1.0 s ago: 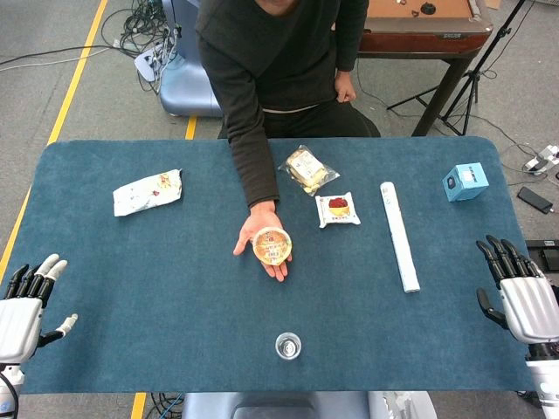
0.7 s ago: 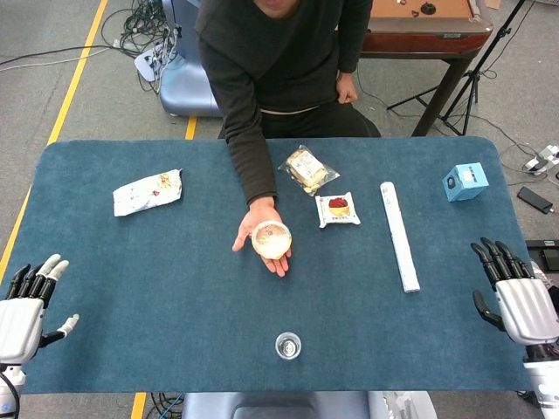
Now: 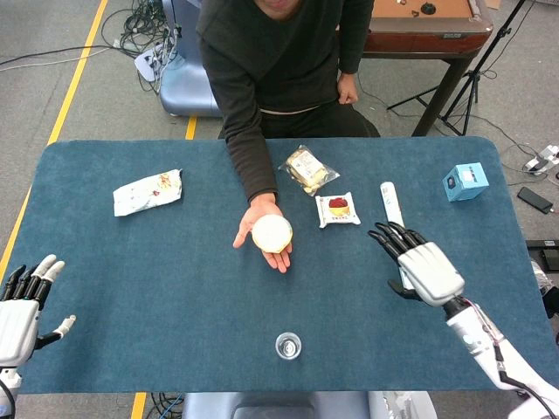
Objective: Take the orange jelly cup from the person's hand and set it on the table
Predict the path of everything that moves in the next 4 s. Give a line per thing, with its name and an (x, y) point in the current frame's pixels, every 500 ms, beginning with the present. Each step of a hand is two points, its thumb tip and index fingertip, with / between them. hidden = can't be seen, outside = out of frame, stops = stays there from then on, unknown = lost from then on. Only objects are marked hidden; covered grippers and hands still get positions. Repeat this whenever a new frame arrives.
orange jelly cup: (272, 233) (271, 233) (270, 234) (271, 233) (286, 230) (329, 225) (346, 234) (347, 243) (348, 247)
left robot hand: (73, 318)/(62, 263) (73, 318)/(62, 264) (71, 320)/(59, 267) (65, 322)/(52, 268) (64, 322)/(51, 269) (70, 321)/(58, 267) (73, 322)/(61, 268) (77, 321)/(66, 268) (83, 319)/(74, 265)
right robot hand: (390, 282)/(369, 232) (329, 278)/(297, 223) (291, 264)/(259, 213) (275, 256)/(249, 216) (284, 248)/(264, 218) (328, 244)/(309, 212) (345, 251)/(328, 220) (352, 252)/(333, 218) (402, 259)/(386, 219)

